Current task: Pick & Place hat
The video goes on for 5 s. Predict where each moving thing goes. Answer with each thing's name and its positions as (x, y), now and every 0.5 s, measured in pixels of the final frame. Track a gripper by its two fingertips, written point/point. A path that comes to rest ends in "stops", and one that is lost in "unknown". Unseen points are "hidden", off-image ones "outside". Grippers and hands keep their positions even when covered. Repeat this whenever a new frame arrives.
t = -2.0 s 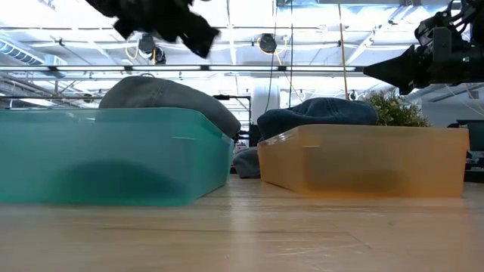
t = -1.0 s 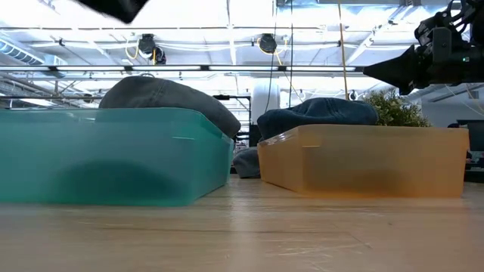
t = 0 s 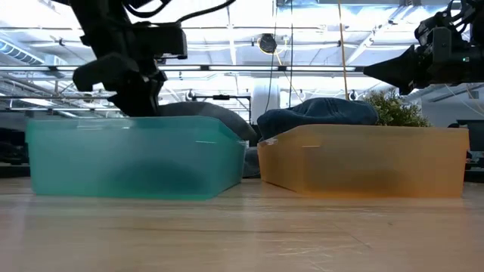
teal plastic bin: (136, 157) (140, 158) (152, 158) (172, 159) (144, 157) (126, 157) (126, 157) (122, 158) stops
gray baseball cap: (188, 137) (190, 134) (201, 134) (216, 136) (199, 137) (183, 136) (183, 136) (173, 137) (165, 138) stops
orange plastic bin: (363, 161) (363, 161) (363, 161) (374, 162) stops
dark blue cap: (322, 128) (322, 128) (322, 128) (334, 129) stops
robot's left gripper: (163, 138)/(163, 138) (147, 116)/(147, 116) (146, 153)/(146, 153) (169, 154)/(169, 154) (140, 160)/(141, 160) (130, 137)/(130, 137) (221, 72)/(220, 72) (254, 137)/(254, 137) (232, 145)/(233, 146) (244, 78)/(244, 78) outside

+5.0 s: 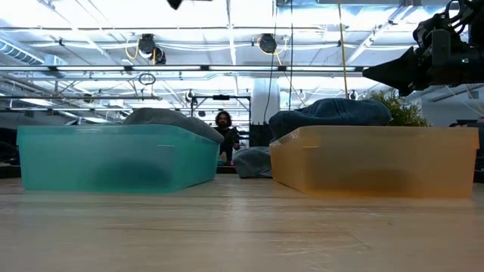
gray baseball cap: (274, 160) (274, 160) (274, 160) (274, 160) (274, 160) (275, 162) (274, 153) (268, 123) (258, 69) (255, 58) (254, 58)
robot's left gripper: outside outside outside outside outside outside outside outside outside (206, 9)/(206, 7) (202, 37)/(202, 35)
robot's right gripper: (363, 86)/(363, 86) (368, 48)/(368, 48) (373, 29)/(373, 29) (293, 91)/(298, 90) (273, 154)/(280, 153) (275, 166)/(280, 164) (274, 150)/(274, 150) (271, 110)/(271, 110) (260, 56)/(260, 56) (255, 47)/(255, 47) (257, 48)/(257, 48)

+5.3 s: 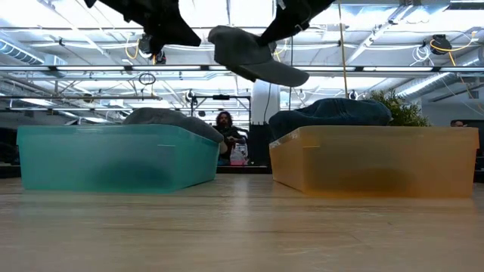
gray baseball cap: (254, 57) (254, 57) (249, 48) (247, 45) (211, 42) (166, 40) (156, 48) (155, 58) (156, 69) (160, 79) (164, 97)
robot's left gripper: (201, 43)/(201, 41) (199, 49)/(200, 46) (205, 38)/(211, 15) (221, 31)/(225, 8) (217, 16)/(217, 14) outside (129, 19)/(129, 19) (141, 38)/(140, 38) (154, 27)/(153, 27) (146, 39)/(145, 39) (155, 67)/(154, 67)
robot's right gripper: (258, 50)/(258, 50) (258, 50)/(258, 50) (254, 44)/(254, 44) (252, 40)/(252, 40) (252, 40)/(252, 40) (252, 41)/(253, 42) (252, 41)/(253, 42) (254, 52)/(254, 53) stops

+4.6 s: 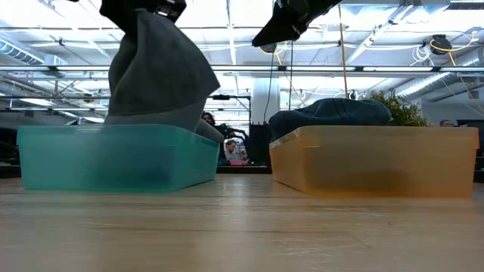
gray baseball cap: (160, 82) (165, 100) (160, 113) (160, 114) (162, 117) (169, 125) (173, 125) stops
robot's left gripper: (145, 45)/(144, 45) (164, 69)/(162, 69) (171, 70)/(157, 71) (171, 63)/(157, 63) (144, 113)/(143, 113) (152, 143)/(152, 143) (181, 88)/(178, 87) outside outside (112, 36)/(111, 34) (113, 57)/(112, 55)
robot's right gripper: (253, 51)/(253, 51) (253, 51)/(254, 52) (253, 51)/(253, 52) (253, 51)/(254, 52) (253, 51)/(253, 51) (252, 49)/(252, 49) (252, 49)/(252, 49) (296, 20)/(296, 21) (348, 15)/(348, 17) (355, 42)/(355, 44) (371, 49)/(370, 51)

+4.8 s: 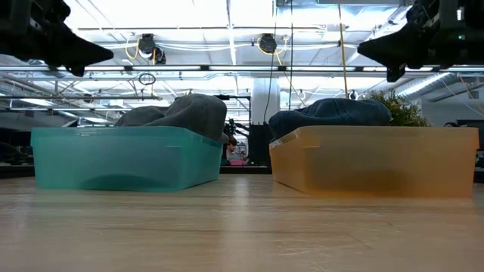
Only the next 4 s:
robot's right gripper: (358, 52)/(357, 54) (379, 45)/(377, 47) (369, 69)/(368, 70) (368, 79)/(367, 80) stops

